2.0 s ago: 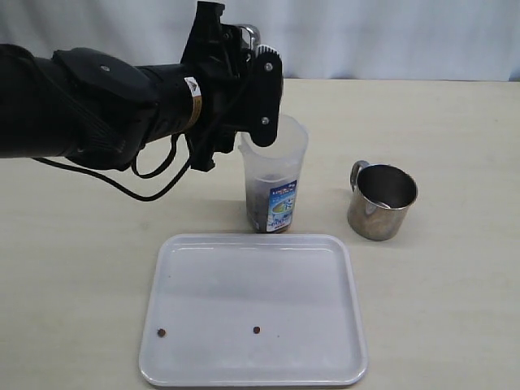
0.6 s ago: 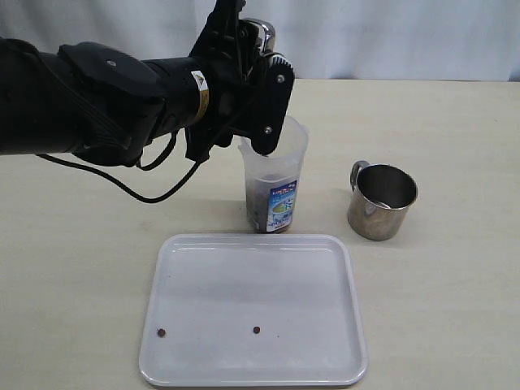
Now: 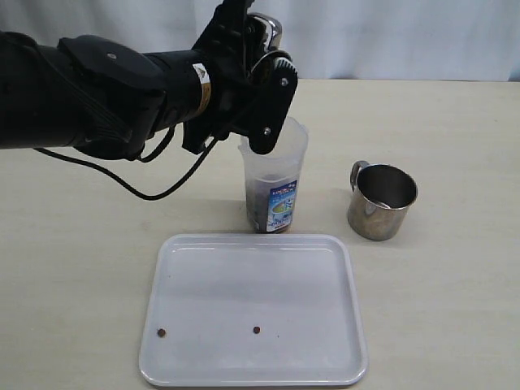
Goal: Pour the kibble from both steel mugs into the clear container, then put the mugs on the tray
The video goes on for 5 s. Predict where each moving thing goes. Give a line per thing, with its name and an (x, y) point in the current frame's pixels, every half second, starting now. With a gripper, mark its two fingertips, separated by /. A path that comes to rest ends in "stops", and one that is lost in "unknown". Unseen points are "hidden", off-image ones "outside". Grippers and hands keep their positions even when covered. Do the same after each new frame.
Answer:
steel mug: (243, 70) (246, 73) (247, 74) (248, 74) (249, 75) (251, 74) (254, 74) (258, 73) (263, 71) (266, 70) (267, 69)
robot's left gripper: (258, 45)/(242, 96) (266, 53)/(245, 100) (265, 57)/(241, 101) (266, 57)/(241, 101) (267, 54)/(241, 97) (270, 56)/(241, 96) (273, 58)/(241, 96) (284, 62)/(248, 97) (291, 63)/(250, 93) (293, 59)/(248, 85) (296, 61)/(249, 85)

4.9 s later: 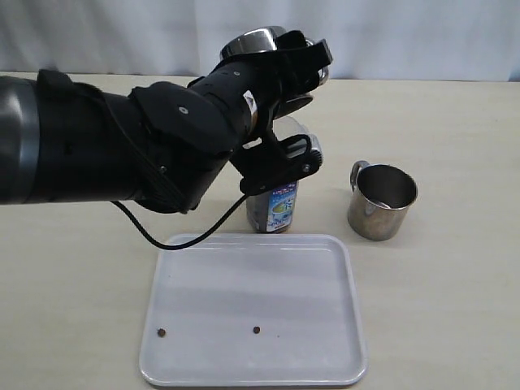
steel mug: (267, 69) (268, 70) (270, 72) (235, 60) (184, 107) (152, 151) (166, 212) (175, 226) (185, 239) (193, 252) (194, 253)
robot's left gripper: (297, 61)/(250, 85) (297, 59)/(250, 85) (296, 61)/(249, 87) (248, 15)/(227, 73) (179, 88)/(197, 147) (169, 141)/(184, 185) (189, 200)/(189, 244) (214, 242)/(204, 286) (214, 239)/(206, 281) (198, 229)/(194, 272) (184, 208)/(181, 242)

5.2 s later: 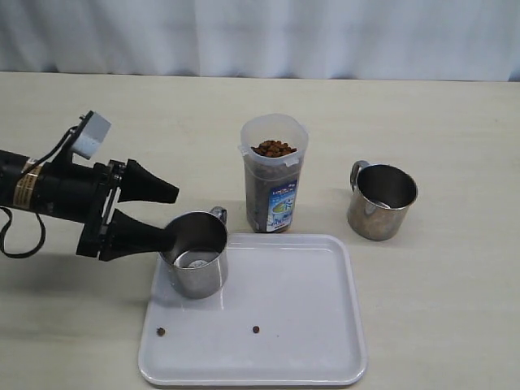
robot's left gripper: (181, 203)/(179, 237) (67, 76)/(67, 76) outside outside outside outside outside stops
robot's right gripper: outside outside outside outside outside outside outside outside outside outside (460, 202)/(497, 189)

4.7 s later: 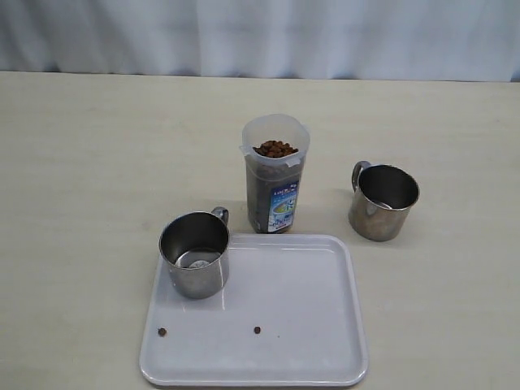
steel mug: (382, 201) (382, 201) (382, 201) (386, 200) (356, 230) (310, 278) (315, 287) stops
robot's right gripper: outside (399, 213)/(452, 194) (366, 208)/(411, 191) (359, 205)/(397, 190) (348, 230)/(387, 209) (291, 303)/(316, 261) (302, 286)/(337, 242) (456, 232)/(460, 228) (516, 238)/outside outside outside

